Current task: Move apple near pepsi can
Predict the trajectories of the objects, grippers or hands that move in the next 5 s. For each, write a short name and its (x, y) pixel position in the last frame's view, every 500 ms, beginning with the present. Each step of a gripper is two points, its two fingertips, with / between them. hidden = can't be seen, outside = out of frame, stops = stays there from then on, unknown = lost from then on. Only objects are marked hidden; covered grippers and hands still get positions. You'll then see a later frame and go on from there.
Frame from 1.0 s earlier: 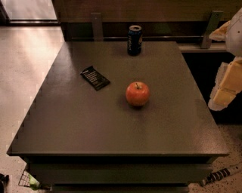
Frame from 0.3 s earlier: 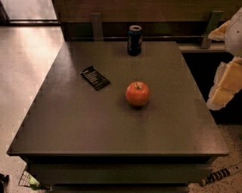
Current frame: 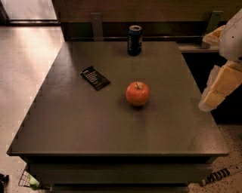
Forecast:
red apple: (138, 94) (138, 94) (138, 94) (137, 94) (136, 95) (135, 96) (135, 96) (134, 96) (141, 86) (153, 61) (158, 38)
robot gripper: (203, 108)/(203, 40) (176, 114)/(183, 56) (157, 115)/(167, 64) (144, 112)/(155, 69) (137, 109)/(146, 75) (131, 106)/(138, 81) (128, 105)/(134, 83) (127, 105)/(133, 83) (135, 95)/(141, 74) (145, 67)/(152, 50) (150, 41)/(158, 30)

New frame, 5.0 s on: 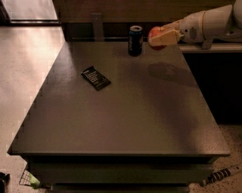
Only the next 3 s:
red apple: (158, 38) (159, 28) (158, 31) (157, 41) (154, 50) stops
robot gripper: (150, 41)/(158, 30) (151, 30)/(159, 21) (150, 32)/(158, 25) (148, 42)/(157, 35) (146, 52)/(154, 45) stops

